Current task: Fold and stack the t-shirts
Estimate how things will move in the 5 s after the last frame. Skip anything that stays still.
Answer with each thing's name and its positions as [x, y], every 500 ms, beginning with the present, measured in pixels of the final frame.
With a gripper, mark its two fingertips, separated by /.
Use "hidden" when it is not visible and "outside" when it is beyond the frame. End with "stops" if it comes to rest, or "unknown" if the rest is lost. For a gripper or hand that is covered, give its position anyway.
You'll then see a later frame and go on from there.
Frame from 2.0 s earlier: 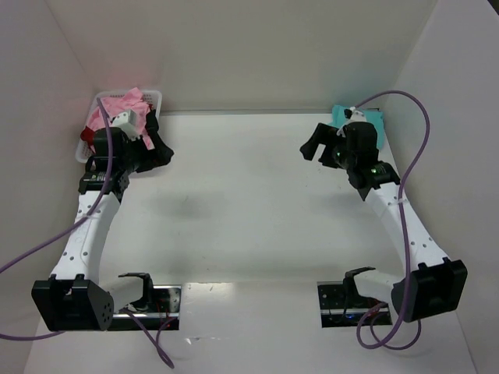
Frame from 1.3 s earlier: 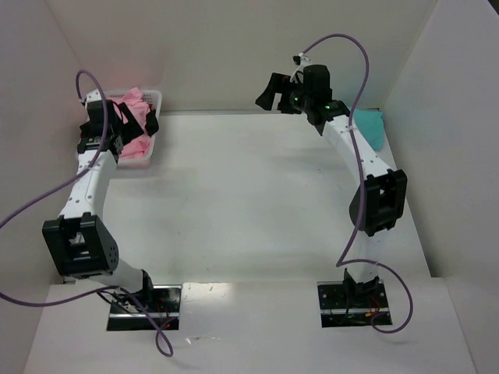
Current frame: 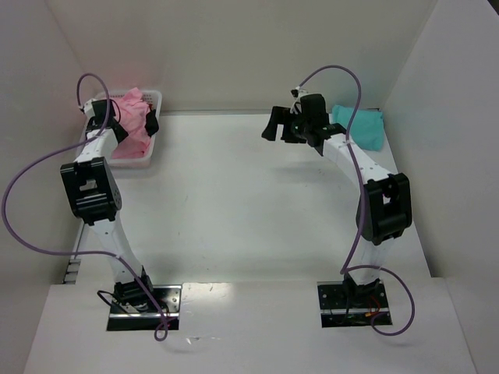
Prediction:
pink t-shirt: [125, 125] [125, 125] [125, 125] [125, 125] [148, 130] [187, 138] [226, 146] [214, 223] [219, 214] [223, 201] [224, 199]
robot's left gripper: [111, 143]/[119, 137] [111, 140]/[127, 127] [113, 145]/[127, 133] [119, 147]/[120, 146] [117, 135]/[117, 135] [137, 57]/[137, 57] [175, 76]/[175, 76] [190, 161]/[190, 161] [220, 148]/[220, 148] [229, 133]/[229, 133] [228, 130]/[228, 130]
robot's right gripper: [263, 135]/[283, 137] [262, 135]/[283, 137] [262, 136]/[282, 138] [262, 136]/[282, 138] [262, 137]/[282, 139] [259, 131]/[278, 132] [269, 130]/[289, 130] [282, 136]/[304, 138] [256, 162]/[274, 158] [230, 180]/[248, 175] [239, 169]/[261, 165]

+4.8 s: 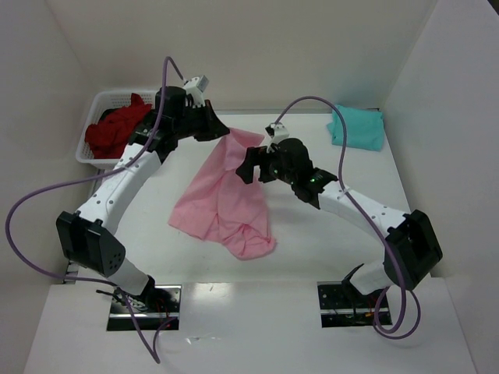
pink t-shirt: [224, 199] [224, 199] [225, 199] [225, 200] [240, 190] [275, 179] [282, 185] stops
robot's left gripper: [229, 130]/[229, 130] [229, 131]/[229, 131] [230, 133]/[230, 133] [231, 137]/[231, 137] [215, 141]/[236, 139] [203, 180]/[225, 179] [226, 191]/[243, 184] [241, 184]/[256, 178] [247, 186]/[254, 183] [252, 181]/[254, 180] [250, 183]/[252, 182]
robot's right gripper: [237, 171]/[258, 166] [239, 167]/[262, 163] [242, 160]/[265, 154] [244, 155]/[244, 155] [266, 114]/[266, 114] [282, 97]/[282, 97] [287, 111]/[287, 111] [293, 114]/[293, 114] stops

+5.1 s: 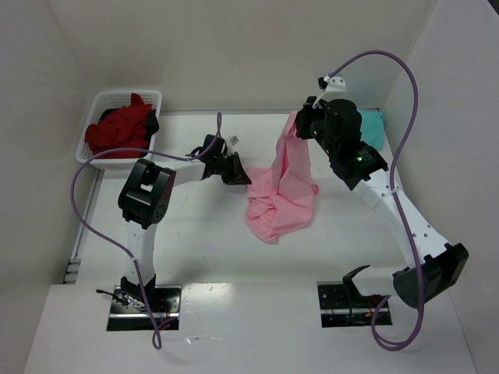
pink t-shirt: [284, 188] [279, 180] [274, 138] [267, 104] [269, 115] [278, 132] [279, 156] [275, 171] stops
robot's left gripper: [251, 183]/[251, 183] [249, 170]/[249, 170] [192, 74]/[192, 74] [161, 69]/[161, 69] [165, 71]/[165, 71] [184, 115]/[184, 115] [193, 160]/[193, 160] [206, 198]/[206, 197] [205, 200]/[214, 195] [217, 198]/[227, 194] [219, 201]/[229, 197]
robot's right gripper: [295, 114]/[295, 114] [298, 113]/[298, 113] [332, 69]/[332, 69] [361, 41]/[361, 41] [357, 41]/[357, 41] [352, 53]/[352, 53] [329, 102]/[329, 102] [320, 113]/[320, 113] [320, 115]/[320, 115] stops

